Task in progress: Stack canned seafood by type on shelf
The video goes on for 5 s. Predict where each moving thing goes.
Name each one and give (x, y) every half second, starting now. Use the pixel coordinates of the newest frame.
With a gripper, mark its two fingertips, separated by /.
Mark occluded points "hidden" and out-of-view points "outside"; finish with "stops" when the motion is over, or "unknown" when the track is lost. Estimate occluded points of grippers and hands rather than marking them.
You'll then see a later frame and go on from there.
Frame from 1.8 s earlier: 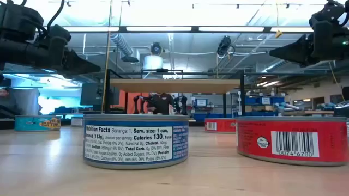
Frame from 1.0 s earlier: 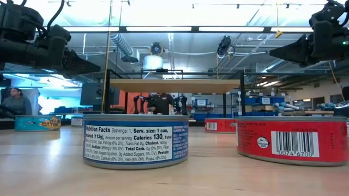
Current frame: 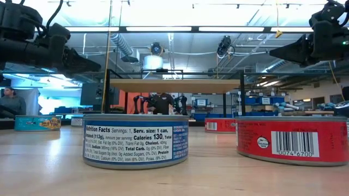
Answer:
robot's left gripper: (101, 67)/(101, 67) (101, 42)/(101, 41) (94, 13)/(94, 12) outside (132, 11)/(132, 10) (144, 13)/(144, 12) (161, 30)/(161, 29) (203, 23)/(203, 22) (226, 22)/(226, 21) (240, 22)/(240, 21) (248, 74)/(249, 72)

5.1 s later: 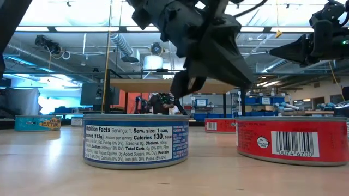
red seafood can: (292, 140) (289, 140) (283, 139) (276, 137) (280, 138) (279, 140) (266, 100) (283, 52) (308, 4) (299, 17) (288, 92)
robot's left gripper: (249, 86)/(253, 81) (250, 100)/(261, 87) (240, 122)/(251, 113) (237, 98)/(247, 91) (230, 130)/(241, 124) (240, 123)/(241, 123) (246, 76)/(246, 76) (256, 29)/(256, 29) (281, 5)/(281, 5) (274, 19)/(275, 19) (258, 11)/(258, 11)
robot's right gripper: (269, 53)/(269, 54) (269, 53)/(269, 54) (269, 52)/(269, 52) (269, 52)/(269, 52) (269, 51)/(269, 51) (269, 51)/(269, 51) (269, 51)/(269, 51) (269, 51)/(269, 51) (269, 51)/(269, 51) (270, 40)/(270, 42) outside

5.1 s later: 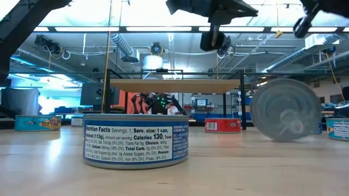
red seafood can: (286, 110) (309, 111) (313, 111) (311, 111) (299, 111) (285, 111) stops
robot's left gripper: (255, 12)/(255, 12) (235, 32)/(235, 32) (243, 24)/(243, 24) (278, 12)/(278, 12) (236, 5)/(236, 5) outside outside outside outside (139, 4)/(139, 3) (138, 1)/(138, 1)
robot's right gripper: outside outside/(277, 9) (300, 8)/(295, 29) outside outside (305, 1)/(301, 26) (277, 42)/(281, 59) (249, 48)/(254, 60) (272, 57)/(276, 63) (283, 64)/(293, 82) (281, 99)/(291, 105)

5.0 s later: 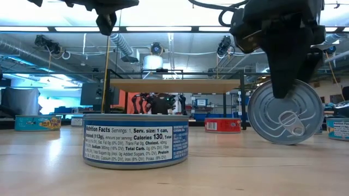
red seafood can: (286, 112) (282, 90) (250, 84) (218, 77) (200, 74) (203, 76) stops
robot's left gripper: (138, 1)/(138, 1) (138, 2)/(138, 1) outside (142, 6)/(142, 5) (141, 11)/(141, 10) (141, 11)/(141, 11) (141, 11)/(141, 11) (140, 14)/(140, 14) (144, 14)/(144, 14) (147, 11)/(147, 11) (145, 7)/(145, 7)
robot's right gripper: (281, 99)/(291, 105) (274, 65)/(282, 77) (205, 27)/(213, 38) (197, 52)/(203, 59) (199, 65)/(206, 72) (204, 71)/(214, 79) (206, 59)/(216, 68) (198, 40)/(199, 41) (191, 34)/(192, 34) (195, 62)/(195, 62) (205, 76)/(205, 76)

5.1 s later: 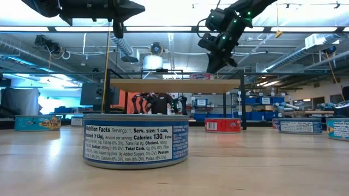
red seafood can: (202, 77) (210, 79) (214, 80) stops
robot's left gripper: (145, 8)/(145, 8) (146, 10)/(146, 9) (146, 12)/(146, 12) (146, 12)/(146, 12) (145, 16)/(145, 16) (145, 15)/(145, 15) (137, 12)/(137, 11) (101, 15)/(100, 15) outside outside outside
robot's right gripper: (207, 77)/(207, 77) (214, 79)/(214, 79) (218, 80)/(218, 80) (213, 78)/(213, 78) (210, 80)/(210, 80) (211, 62)/(211, 62) (221, 30)/(221, 30) (235, 29)/(235, 29) (244, 35)/(243, 35) (243, 35)/(243, 35) (240, 34)/(240, 34)

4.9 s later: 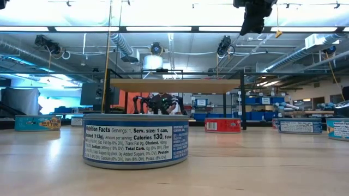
robot's left gripper: outside outside outside outside outside outside outside outside outside outside (75, 123)/(75, 123)
robot's right gripper: (241, 34)/(241, 34) (240, 33)/(240, 34) (240, 33)/(240, 34) (239, 33)/(239, 33) (239, 33)/(239, 33) (239, 33)/(239, 33) (239, 33)/(239, 33) (239, 34)/(239, 34) (239, 34)/(239, 34) (239, 33)/(239, 33) (244, 26)/(244, 26)

